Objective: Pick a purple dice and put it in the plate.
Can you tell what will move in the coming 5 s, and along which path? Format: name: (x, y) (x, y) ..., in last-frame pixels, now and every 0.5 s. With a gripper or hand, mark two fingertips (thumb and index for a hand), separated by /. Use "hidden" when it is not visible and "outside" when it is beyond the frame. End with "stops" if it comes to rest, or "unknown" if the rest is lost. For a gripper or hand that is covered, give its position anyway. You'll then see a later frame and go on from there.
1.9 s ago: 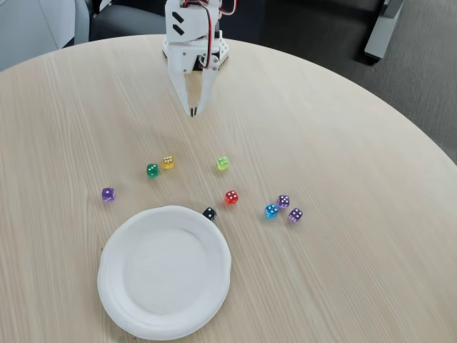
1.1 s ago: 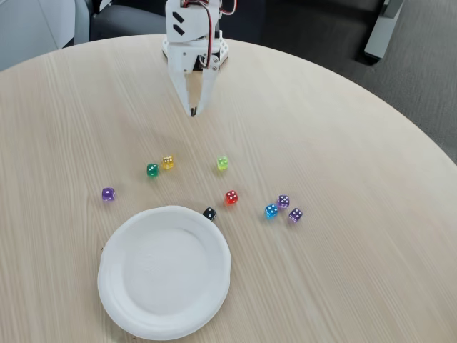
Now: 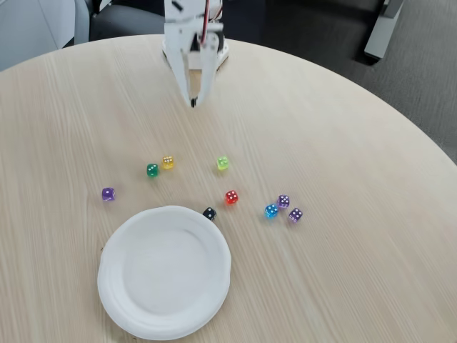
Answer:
human hand: outside outside outside outside (439, 337)/(417, 334) (435, 322)/(413, 320) (432, 307)/(410, 305) (430, 297)/(407, 294) (430, 310)/(406, 300) (430, 323)/(405, 306) (423, 319)/(397, 304)
gripper: (192, 110)/(192, 110) (193, 114)/(193, 114) (192, 137)/(192, 137) (193, 146)/(193, 146) (190, 169)/(190, 169) (118, 179)/(118, 179) (97, 174)/(98, 174) (111, 180)/(122, 190) (112, 180)/(125, 195) (80, 163)/(89, 180) (100, 174)/(110, 192)

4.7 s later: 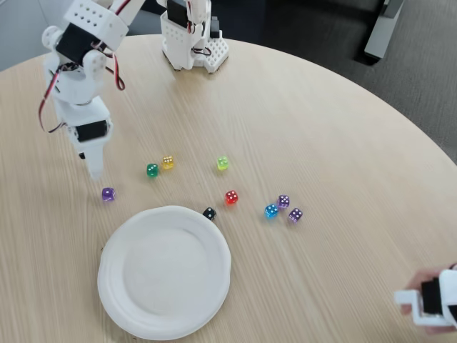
purple die: (108, 194) (108, 194) (108, 194) (106, 191) (104, 188) (101, 185) (150, 175) (199, 165) (248, 154) (223, 159) (198, 161)
human hand: (430, 329)/(405, 309) (419, 313)/(392, 301) (408, 297)/(380, 293) (415, 311)/(391, 297) (421, 325)/(403, 300) (427, 339)/(414, 304) outside outside outside outside outside
gripper: (83, 164)/(91, 182) (90, 183)/(102, 202) (77, 198)/(90, 216) (100, 187)/(110, 207) (114, 173)/(120, 193) (114, 173)/(118, 185) (110, 174)/(111, 178) (131, 173)/(133, 176) (243, 163)/(248, 164) (214, 169)/(219, 169) (193, 165)/(199, 165)

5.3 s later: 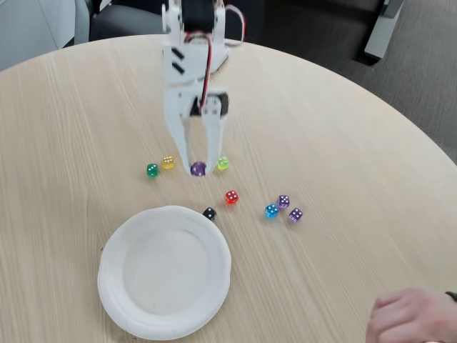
purple die: (198, 169) (198, 188) (171, 208) (174, 240) (190, 264) stops
human hand: outside (394, 327)/(361, 336) (388, 304)/(353, 314) (395, 309)/(362, 318) outside outside outside outside outside outside outside
gripper: (194, 175)/(200, 175) (194, 194)/(199, 195) (167, 220)/(174, 221) (149, 224)/(166, 226) (158, 199)/(158, 199) (182, 141)/(182, 141) (194, 121)/(194, 121) stops

